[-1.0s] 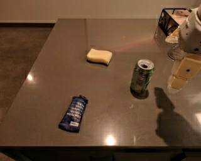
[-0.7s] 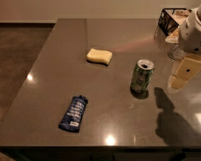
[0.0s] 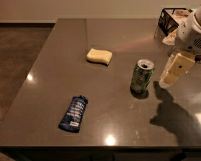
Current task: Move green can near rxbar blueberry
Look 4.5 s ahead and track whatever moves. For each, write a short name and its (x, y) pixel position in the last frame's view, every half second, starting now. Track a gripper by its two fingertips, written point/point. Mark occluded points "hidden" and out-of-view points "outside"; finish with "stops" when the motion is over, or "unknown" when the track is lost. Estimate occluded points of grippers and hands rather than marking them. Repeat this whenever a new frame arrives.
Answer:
green soda can: (142, 76) (142, 76) (142, 76) (141, 75) (140, 73) (129, 77) (117, 86) (104, 95) (91, 105) (94, 108)
robot gripper: (163, 86)/(163, 41) (157, 87)/(158, 46) (153, 89)/(154, 49) (148, 83)/(150, 55) (144, 77)/(146, 60) (133, 82)/(135, 64) (123, 85)/(124, 71) (114, 89)/(112, 81) (104, 93)/(101, 90) (104, 93)/(101, 90)

